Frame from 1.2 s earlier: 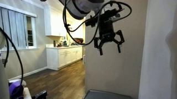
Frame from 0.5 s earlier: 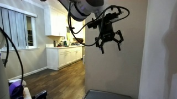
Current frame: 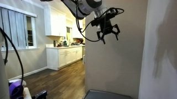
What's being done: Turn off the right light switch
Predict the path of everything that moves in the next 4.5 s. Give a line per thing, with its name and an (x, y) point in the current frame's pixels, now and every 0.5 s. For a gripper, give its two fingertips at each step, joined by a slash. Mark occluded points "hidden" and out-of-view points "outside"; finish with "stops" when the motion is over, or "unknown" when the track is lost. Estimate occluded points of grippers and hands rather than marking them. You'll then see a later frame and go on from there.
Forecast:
black two-finger gripper: (105, 44)/(118, 40) (104, 35)/(110, 33) (104, 30)/(105, 30) (105, 28)/(106, 28) (106, 27)/(106, 27) (107, 26)/(107, 26) (109, 30)/(110, 30) (110, 36)/(111, 35) (109, 40)/(113, 39) (109, 40)/(113, 39)

